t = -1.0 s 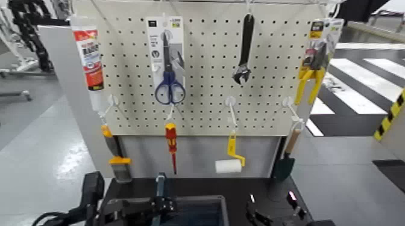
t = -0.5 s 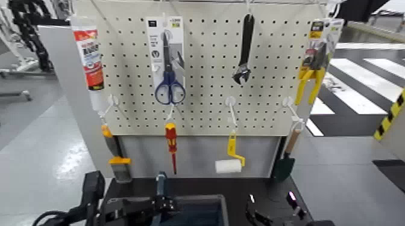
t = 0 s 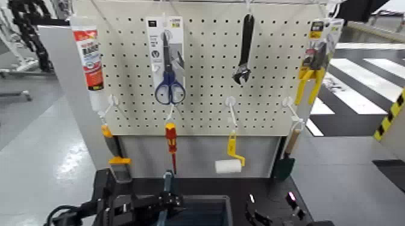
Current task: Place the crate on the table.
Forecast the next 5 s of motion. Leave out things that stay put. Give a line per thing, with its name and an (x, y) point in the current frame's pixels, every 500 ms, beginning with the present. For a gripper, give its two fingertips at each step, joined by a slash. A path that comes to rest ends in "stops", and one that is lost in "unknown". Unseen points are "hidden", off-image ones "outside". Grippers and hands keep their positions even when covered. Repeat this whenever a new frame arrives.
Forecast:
dark blue crate with handle: (168, 214) (173, 213) (179, 210) (183, 208) (187, 206) (192, 205) (197, 205) (198, 205) (194, 206) stops
robot's left gripper: (181, 202)/(181, 201) (183, 196)/(183, 195) (188, 189)/(188, 188) (195, 183)/(194, 182) (200, 179)/(200, 178) (203, 177)/(203, 176) (209, 177)/(208, 176) (210, 180)/(210, 179) (207, 181)/(206, 180) (206, 182)/(204, 174) (196, 187)/(195, 165)

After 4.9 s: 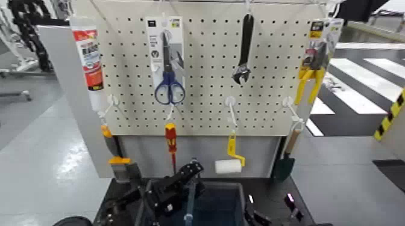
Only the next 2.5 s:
robot's left gripper: (201, 186)/(199, 167) (176, 186)/(182, 166) (144, 173)/(167, 165) (116, 174)/(149, 175) (99, 192)/(140, 194) (94, 200)/(139, 203)

